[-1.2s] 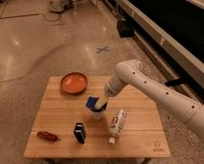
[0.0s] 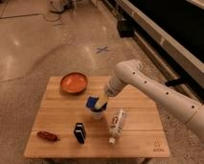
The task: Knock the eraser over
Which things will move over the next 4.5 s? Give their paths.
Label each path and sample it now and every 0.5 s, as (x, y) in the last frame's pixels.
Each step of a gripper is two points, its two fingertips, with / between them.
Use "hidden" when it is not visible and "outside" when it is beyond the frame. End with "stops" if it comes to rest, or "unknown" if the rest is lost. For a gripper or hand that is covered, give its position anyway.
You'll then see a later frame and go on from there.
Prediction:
black eraser with white stripes: (80, 133) (80, 133) (80, 133) (80, 133) (80, 133) (80, 133) (80, 133) (79, 133) (76, 133) (66, 132)
robot's right gripper: (106, 94)/(97, 109) (106, 94)/(97, 109) (106, 94)/(97, 109) (108, 91)/(99, 108) (110, 96)/(102, 117) (106, 104)/(100, 128) (100, 108)/(93, 133) (93, 107)/(87, 131) (88, 105)/(81, 130) (82, 106)/(76, 130)

